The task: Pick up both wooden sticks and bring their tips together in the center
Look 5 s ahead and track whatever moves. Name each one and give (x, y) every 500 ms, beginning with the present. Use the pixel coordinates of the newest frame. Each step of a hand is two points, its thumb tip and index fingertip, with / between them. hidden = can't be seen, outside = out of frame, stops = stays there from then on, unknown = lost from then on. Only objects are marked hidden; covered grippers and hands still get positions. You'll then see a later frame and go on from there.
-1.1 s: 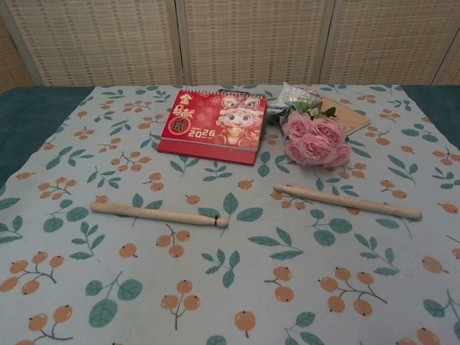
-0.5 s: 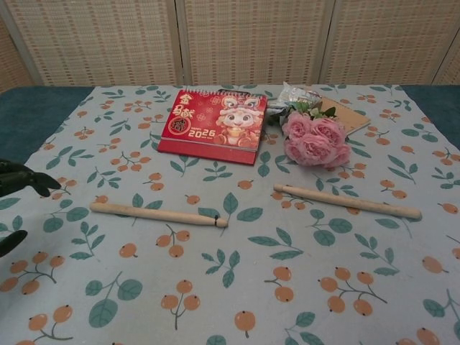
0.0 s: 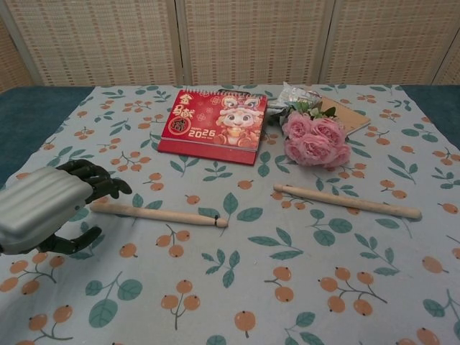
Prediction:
wooden drumstick with black band: (159, 215) (159, 215) (156, 215) (151, 216) (148, 194) (131, 181) (126, 180) (123, 181) (120, 178) (122, 157) (166, 136)
plain wooden drumstick: (347, 202) (347, 202) (347, 202) (347, 202) (347, 202) (347, 202) (347, 203) (346, 207) (346, 208) (335, 186) (294, 167)
left robot hand: (99, 229)/(117, 197) (118, 226)/(139, 202) (116, 223)/(132, 206) (116, 222)/(124, 211) (113, 203)/(121, 191) (95, 190)/(104, 177) (91, 188)/(100, 176) (89, 189)/(99, 177) (86, 187)/(95, 174) (88, 171)/(96, 157) (128, 160)/(134, 146)
right robot hand: outside outside outside outside outside (420, 224)/(394, 182) (379, 223)/(368, 201) (377, 222)/(369, 207) (374, 220)/(369, 207) (367, 205)/(362, 189) (332, 194)/(326, 176)

